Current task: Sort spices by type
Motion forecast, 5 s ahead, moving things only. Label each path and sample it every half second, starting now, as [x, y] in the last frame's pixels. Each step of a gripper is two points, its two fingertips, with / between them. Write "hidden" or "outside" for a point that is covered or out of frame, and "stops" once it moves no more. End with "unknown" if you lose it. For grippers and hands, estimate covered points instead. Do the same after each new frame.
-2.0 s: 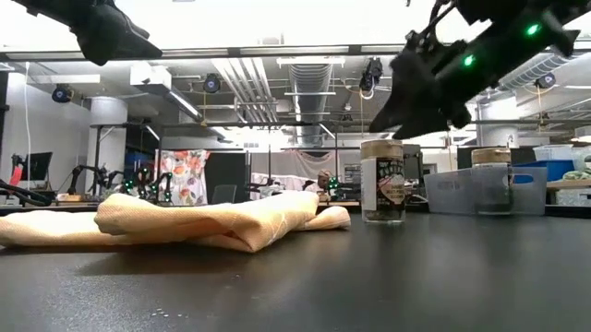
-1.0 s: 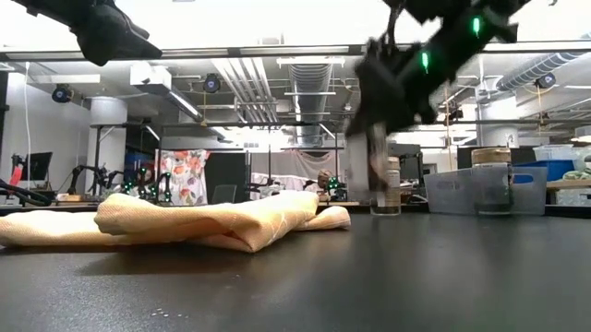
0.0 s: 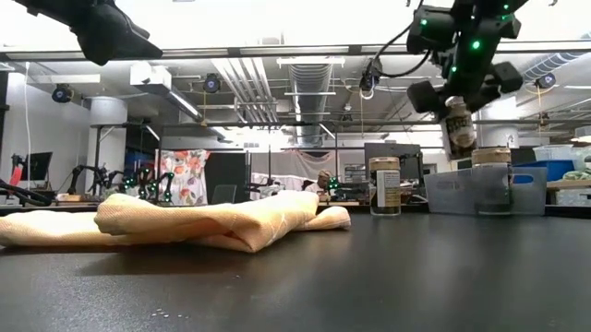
spice jar with dark label: [458, 129] [464, 154] [465, 164] [466, 174] [467, 184] stops
right gripper: [440, 120]/[452, 122] [444, 141]/[458, 144] [444, 148]/[464, 150] [443, 154]/[469, 156] [442, 160]/[475, 162] [442, 157]/[463, 158] [442, 154]/[451, 154] [443, 160]/[446, 160] [452, 160]/[455, 160] [396, 137]/[399, 137] [371, 145]/[395, 147]

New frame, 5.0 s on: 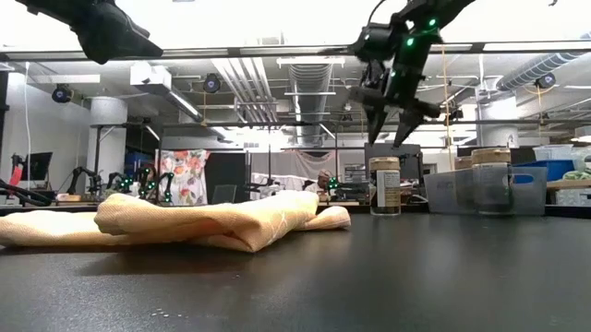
spice jar with white label: [385, 186] [389, 177] [394, 167] [416, 155] [451, 143] [458, 151] [451, 172] [448, 184] [449, 184] stops
left gripper: [162, 53]/[150, 35] [162, 53]/[150, 35] [162, 53]/[150, 35] [162, 53]/[150, 35] [163, 53]/[150, 35] [163, 53]/[151, 35] [163, 53]/[151, 35] [165, 52]/[153, 39] [165, 50]/[162, 39] outside outside
right gripper: [371, 145]/[395, 147] [375, 147]/[401, 147] [380, 149]/[407, 147] [402, 146]/[429, 141] [436, 138]/[463, 129] [441, 148]/[466, 138] [432, 158]/[460, 152] [426, 149]/[452, 146] [414, 140]/[429, 138] [418, 167]/[422, 166] [432, 173]/[436, 172]

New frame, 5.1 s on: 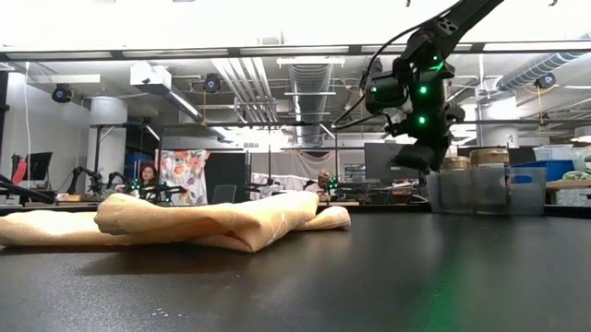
left gripper: outside outside [253, 3]/[249, 1] [169, 44]/[161, 36] [163, 63]/[157, 57] [158, 82]/[154, 77] [152, 101]/[151, 98] [152, 103]/[151, 100] [152, 105]/[151, 101] [153, 108]/[151, 104] [154, 111]/[152, 107]
right gripper: [433, 172]/[437, 171] [359, 89]/[364, 90] [372, 32]/[375, 30] [392, 31]/[394, 29] [407, 37]/[410, 34] [422, 42]/[425, 40] [438, 48]/[440, 45] [453, 59]/[456, 56] [469, 69]/[472, 66] [467, 89]/[470, 87] [465, 103]/[468, 100]

